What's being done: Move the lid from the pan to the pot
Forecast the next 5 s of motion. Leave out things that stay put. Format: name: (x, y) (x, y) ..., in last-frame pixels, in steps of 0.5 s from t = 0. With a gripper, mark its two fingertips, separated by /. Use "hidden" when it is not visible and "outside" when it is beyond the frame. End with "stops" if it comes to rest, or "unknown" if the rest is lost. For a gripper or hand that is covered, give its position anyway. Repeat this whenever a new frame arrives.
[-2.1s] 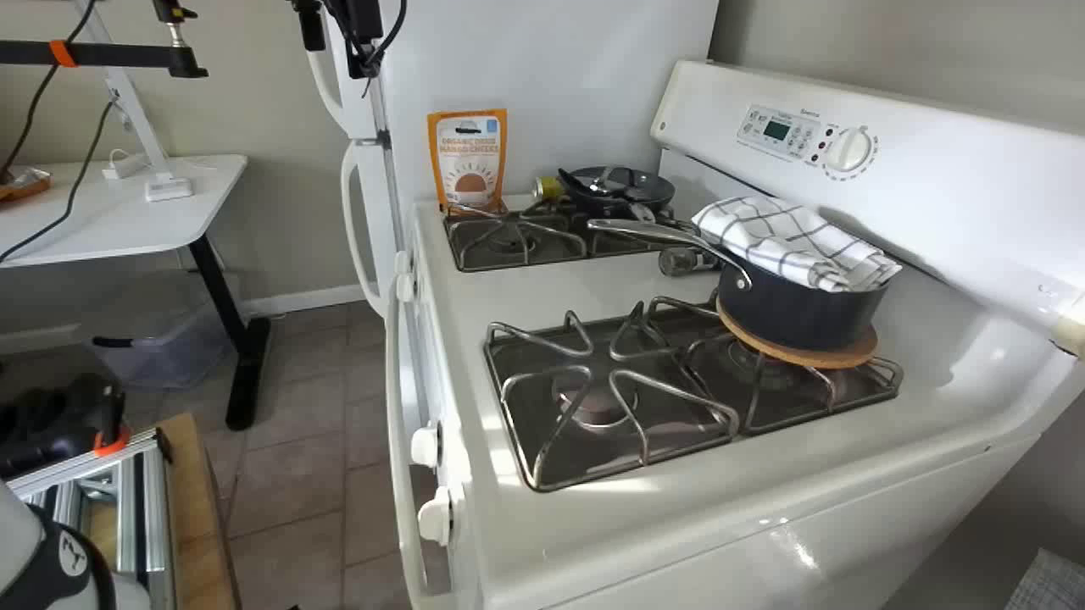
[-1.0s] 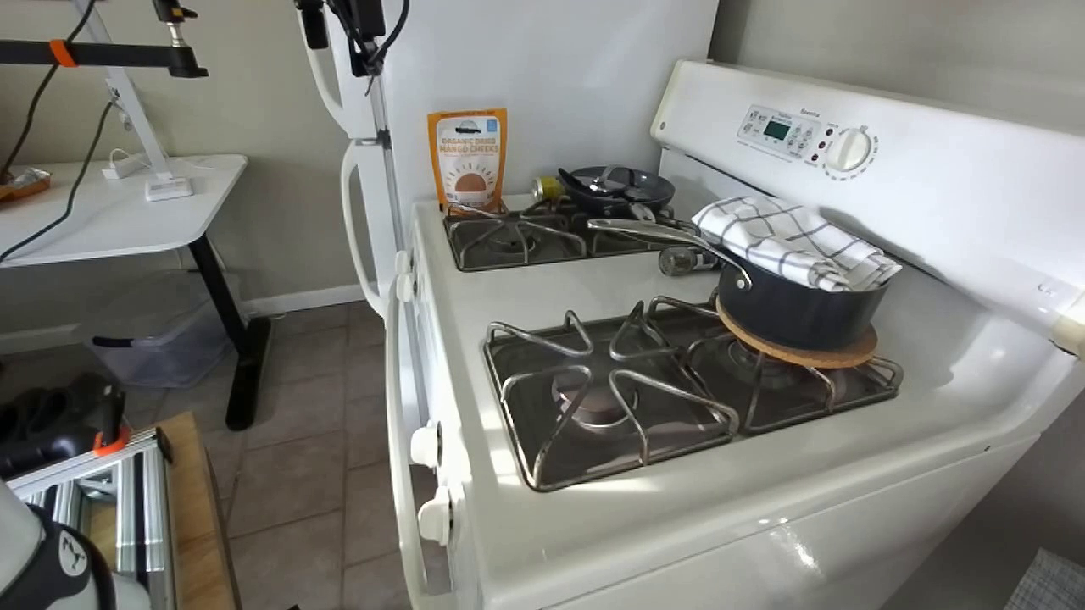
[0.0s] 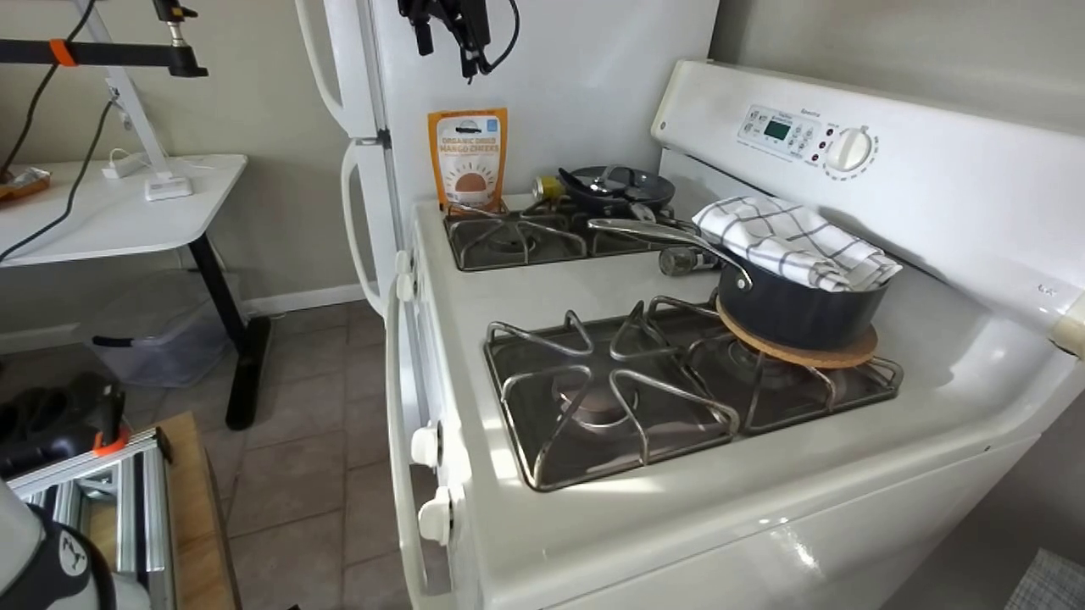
gripper: (471, 77)/(431, 58) (475, 68)/(434, 49) (471, 58)/(437, 42) (516, 64)/(481, 47) (516, 62)/(481, 45) (578, 49)/(545, 29) (655, 89)/(621, 77) (650, 93)/(617, 82) (627, 127)/(598, 117) (595, 146)/(568, 132) (615, 156)/(587, 141)

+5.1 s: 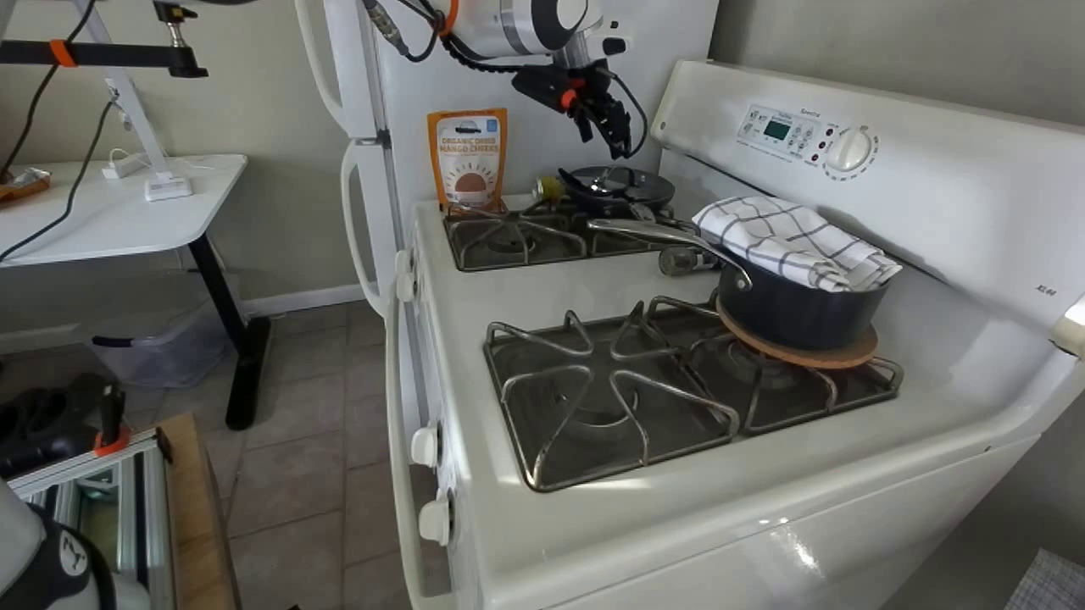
glass lid with metal handle: (615, 181) (615, 181) (617, 171) (618, 159) (621, 146) (634, 120) (657, 103) (724, 128) (748, 141) (757, 158) (786, 183)
gripper: (618, 157)/(590, 142) (638, 168)/(613, 156) (631, 179)/(623, 175) (625, 169)/(621, 167) (631, 133)/(627, 131) (656, 86)/(652, 84) (664, 86)/(659, 84) (746, 111)/(742, 109) (763, 118)/(760, 117) (777, 135)/(773, 133) (810, 159)/(806, 157)

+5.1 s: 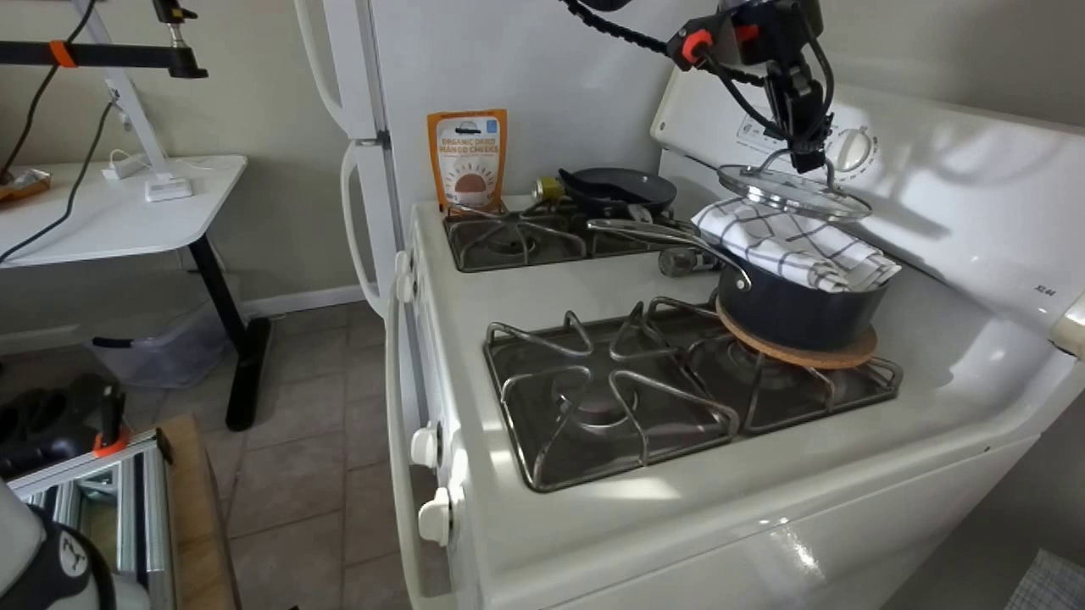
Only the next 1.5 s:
glass lid with metal handle: (793, 190) (806, 223) (792, 239) (792, 239)
gripper: (810, 169)/(807, 166) (823, 202)/(820, 198) (809, 209)/(800, 197) (792, 152)/(767, 133)

